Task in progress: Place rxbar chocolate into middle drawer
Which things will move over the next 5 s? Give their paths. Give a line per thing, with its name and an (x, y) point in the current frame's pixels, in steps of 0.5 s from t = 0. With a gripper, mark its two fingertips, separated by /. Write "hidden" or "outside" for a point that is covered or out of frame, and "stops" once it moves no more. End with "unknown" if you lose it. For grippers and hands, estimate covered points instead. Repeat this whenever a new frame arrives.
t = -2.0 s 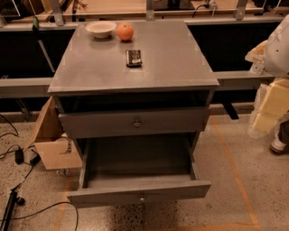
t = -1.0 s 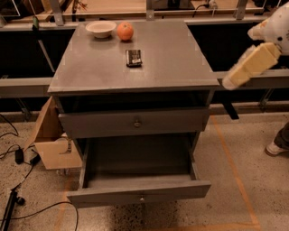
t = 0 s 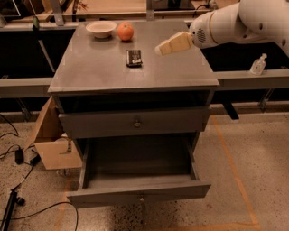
robot gripper with cream fingers: (157, 51)/(186, 26) (155, 51)/(185, 26) (147, 56)/(175, 35) (138, 61)/(164, 43) (133, 62)/(159, 45) (127, 62)/(154, 44) (124, 63)/(151, 46) (121, 64)/(148, 48) (119, 65)/(147, 49) (120, 65)/(145, 51) (123, 63)/(143, 52)

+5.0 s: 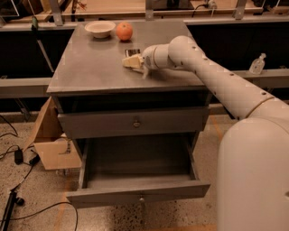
robot gripper with cream fingers: (123, 63)/(143, 52) (127, 60)/(141, 53) (131, 57)/(139, 54) stops

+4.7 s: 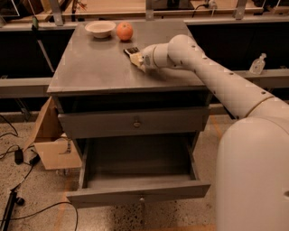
black rxbar chocolate bar: (135, 54) (135, 54) (135, 54) (135, 54) (135, 54) (133, 48) (129, 25) (127, 10) (127, 15) (128, 32) (128, 43)
robot gripper with cream fingers: (131, 57)/(139, 54) (131, 57)/(139, 54) (131, 57)/(139, 54) (131, 57)/(139, 54) (131, 57)/(139, 54) (129, 50)/(138, 46) (126, 28)/(136, 22) (124, 15)/(136, 8) (124, 19)/(136, 11) (127, 35)/(138, 27) (127, 44)/(138, 35)

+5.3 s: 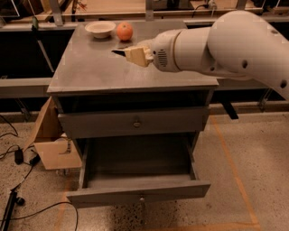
black rxbar chocolate bar: (126, 53) (130, 80) (137, 111) (143, 128) (149, 144) (152, 156) (149, 160) (146, 163) (143, 167) (141, 172) (139, 177)
robot gripper with cream fingers: (125, 53)/(137, 45) (127, 81)/(139, 77) (131, 112)/(142, 110) (139, 127)/(149, 127) (148, 141)/(155, 143) (152, 152)/(158, 156) (148, 155)/(154, 160) (144, 157)/(150, 161) (140, 155)/(151, 162) (135, 151)/(154, 162) (130, 147)/(157, 162)

